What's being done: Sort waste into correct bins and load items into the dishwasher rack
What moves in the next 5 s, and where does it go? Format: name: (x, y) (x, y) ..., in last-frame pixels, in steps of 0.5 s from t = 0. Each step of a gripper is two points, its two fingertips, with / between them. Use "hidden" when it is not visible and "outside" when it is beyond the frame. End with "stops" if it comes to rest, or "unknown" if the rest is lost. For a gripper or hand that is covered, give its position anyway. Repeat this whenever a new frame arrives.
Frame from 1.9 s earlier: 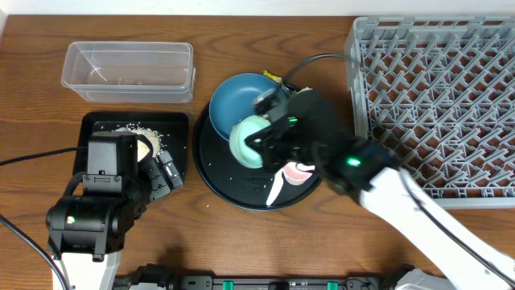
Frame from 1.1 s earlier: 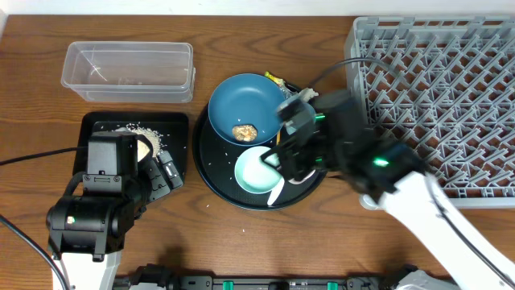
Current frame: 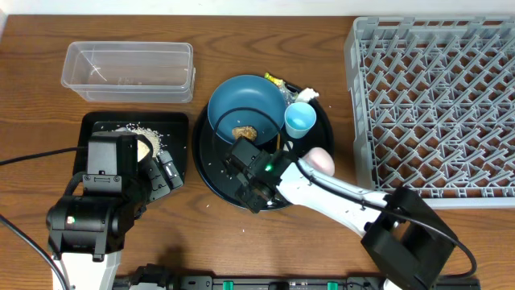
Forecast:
mint green bowl: hidden (257, 171) (282, 114) (390, 92) (441, 92) (476, 94) (475, 99) (480, 102) (482, 114) stops
pale pink cup: (317, 163) (311, 149) (309, 153) stops
right gripper: (251, 185)/(269, 164) (243, 172)/(251, 165) (274, 121)/(280, 118) (382, 91)/(387, 87) (445, 86)/(449, 83) (485, 90)/(489, 86) (485, 96)/(490, 93) (494, 103)/(499, 98) outside (476, 109)/(486, 91) (472, 110)/(485, 92)

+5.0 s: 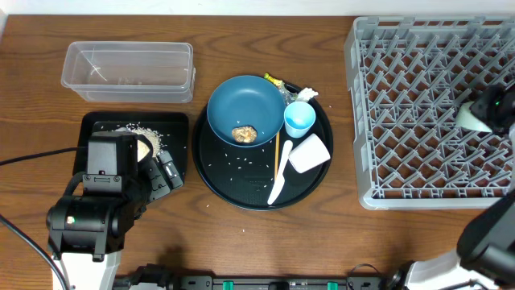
left gripper: (119, 129)/(154, 158) (119, 129)/(154, 158) (119, 129)/(154, 158) (119, 129)/(154, 158) (119, 129)/(154, 158) (119, 129)/(154, 158) (119, 129)/(154, 158) (119, 129)/(154, 158) (120, 127)/(155, 156) (131, 120)/(165, 147) (176, 117)/(207, 146)
right gripper: (472, 110)/(485, 92) (476, 111)/(486, 95) (447, 64)/(453, 47) (374, 95)/(389, 74) (301, 126)/(326, 101) (229, 156)/(262, 129) (233, 128)/(268, 106) (275, 92)/(315, 84) (360, 86)/(403, 89) (363, 93)/(406, 95) (363, 93)/(406, 95)

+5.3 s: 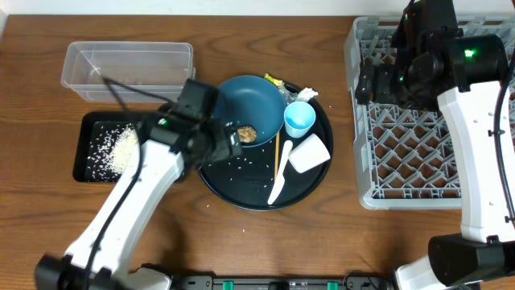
blue plate: (246, 111) (246, 111) (246, 111) (249, 114) (261, 126) (253, 123) (230, 116) (169, 126) (109, 136) (80, 136) (73, 130)
brown food scrap: (244, 135) (244, 135) (244, 135) (245, 137) (249, 146) (241, 144) (223, 137) (178, 143) (133, 149) hidden hidden
light blue cup: (299, 119) (299, 119) (299, 119) (305, 120) (326, 124) (313, 116) (303, 106) stops
pale pink cup: (309, 153) (309, 153) (309, 153) (309, 156) (308, 166) (314, 160) (316, 148) stops
white plastic knife: (280, 173) (280, 173) (280, 173) (281, 174) (285, 176) (290, 172) (297, 166) stops
wooden chopstick: (278, 141) (278, 141) (278, 141) (280, 142) (291, 148) (289, 148) (287, 143) stops
yellow foil wrapper: (277, 89) (277, 89) (277, 89) (279, 92) (285, 100) (275, 98) (259, 99) stops
crumpled white tissue: (305, 95) (305, 95) (305, 95) (306, 97) (311, 104) (302, 97) (286, 90) stops
left gripper: (203, 114)/(232, 145) (207, 116)/(232, 141) (212, 118)/(232, 137) (218, 121)/(232, 133) (227, 126)/(234, 130) (218, 126)/(224, 129) (192, 124)/(198, 127) (132, 125)/(138, 128) (72, 127)/(77, 130) (47, 125)/(51, 126) (45, 121)/(49, 120)

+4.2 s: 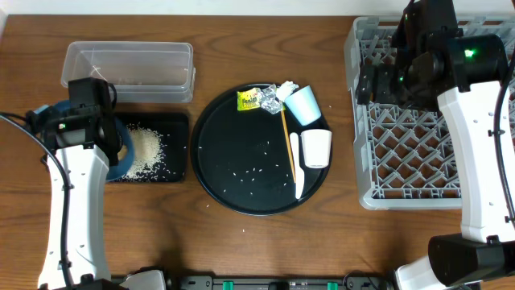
blue plate: (85, 140) (77, 134) (70, 127) (98, 128) (148, 133) (199, 138) (222, 146) (240, 156) (242, 162) stops
brown food scrap: (115, 151) hidden hidden hidden hidden hidden hidden (129, 146) (129, 146) hidden hidden
left gripper: (48, 127)/(53, 130) (46, 124)/(50, 124) (44, 120)/(48, 117) (70, 126)/(74, 123) (114, 140)/(119, 137) (158, 153)/(164, 151) (183, 146)/(190, 146) (201, 149)/(208, 150) (197, 143)/(219, 156) (179, 115)/(206, 138) (142, 117)/(170, 142)
right gripper: (363, 93)/(406, 95) (363, 93)/(406, 95) (363, 93)/(406, 95) (363, 93)/(406, 95) (363, 93)/(406, 95) (363, 93)/(406, 95) (363, 93)/(406, 95) (363, 93)/(406, 95) (363, 93)/(406, 95) (363, 93)/(406, 95) (334, 98)/(376, 98)

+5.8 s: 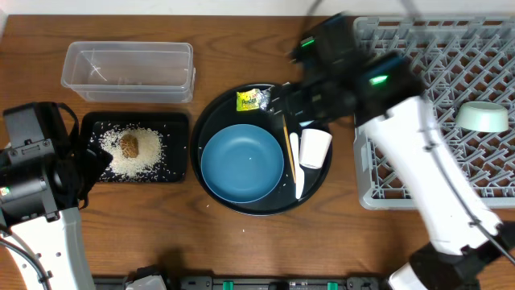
blue plate: (242, 163) (242, 163) (242, 163) (240, 163) (236, 170) (244, 156) (274, 96) (425, 67) (495, 56) hidden hidden
light blue cup: (301, 106) (301, 106) (301, 106) (301, 106) hidden hidden hidden (285, 109) stops
yellow foil wrapper: (258, 100) (258, 100) (258, 100) (258, 100) (250, 106) (240, 112) stops
crumpled white tissue: hidden hidden (286, 91) (286, 91) (275, 94) (264, 97) hidden (264, 97) stops
right gripper: (275, 109)/(317, 105) (264, 137)/(305, 133) (253, 165)/(294, 160) (258, 174)/(284, 171) (265, 170)/(276, 169) (279, 146)/(286, 146) (315, 93)/(323, 93) (443, 75)/(449, 77) (490, 70)/(496, 71) (498, 58)/(505, 60) (502, 49)/(508, 52)

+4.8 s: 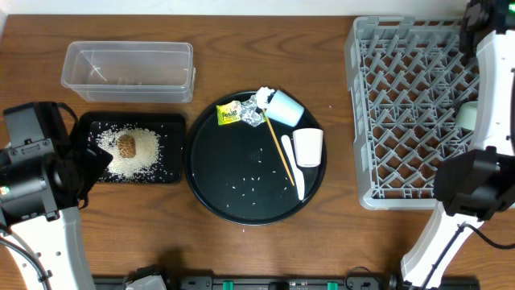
blue plate: hidden (511, 60) (501, 64) (499, 78) (499, 82) hidden hidden (504, 68) (503, 66) (497, 69) (491, 72)
right gripper: (501, 50)/(507, 52) (505, 48)/(510, 52) (506, 50)/(510, 55) (494, 43)/(498, 47) (477, 54)/(482, 68) (474, 66)/(495, 73) (476, 72)/(501, 75) (478, 62)/(504, 65) (484, 64)/(510, 66) (477, 70)/(508, 74) (472, 59)/(504, 67)

